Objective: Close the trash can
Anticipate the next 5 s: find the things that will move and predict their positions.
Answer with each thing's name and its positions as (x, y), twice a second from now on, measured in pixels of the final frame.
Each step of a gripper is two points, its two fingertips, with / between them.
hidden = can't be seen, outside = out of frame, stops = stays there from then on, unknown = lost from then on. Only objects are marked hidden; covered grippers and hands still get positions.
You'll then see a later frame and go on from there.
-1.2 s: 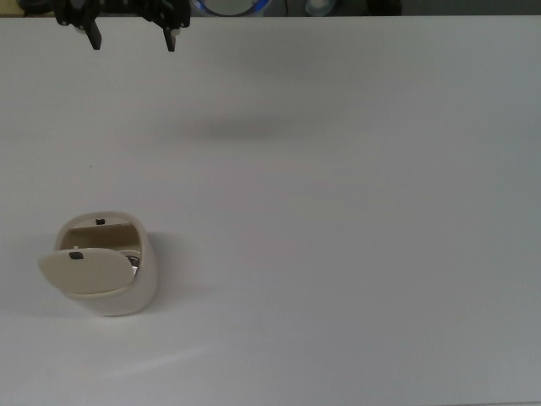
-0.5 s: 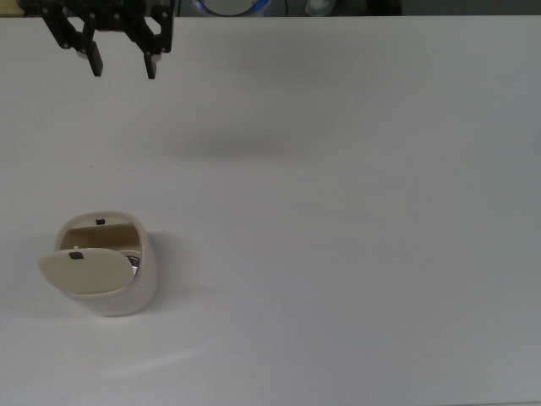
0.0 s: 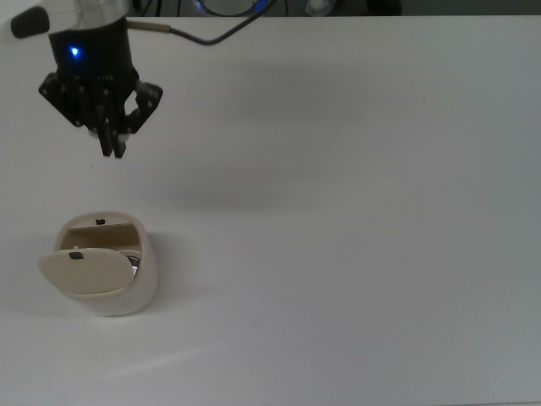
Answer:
cream trash can lid: (87, 271) (87, 271) (87, 271) (88, 267) (90, 259) (97, 254) stops
gripper: (110, 154)/(120, 155) (90, 213)/(91, 213) (79, 260)/(80, 261) (69, 265)/(70, 265) (70, 262)/(71, 262) (100, 236)/(100, 236) (104, 236)/(104, 237) (104, 236)/(104, 236) (84, 216)/(91, 218) (57, 139)/(103, 153) (98, 59)/(164, 63)

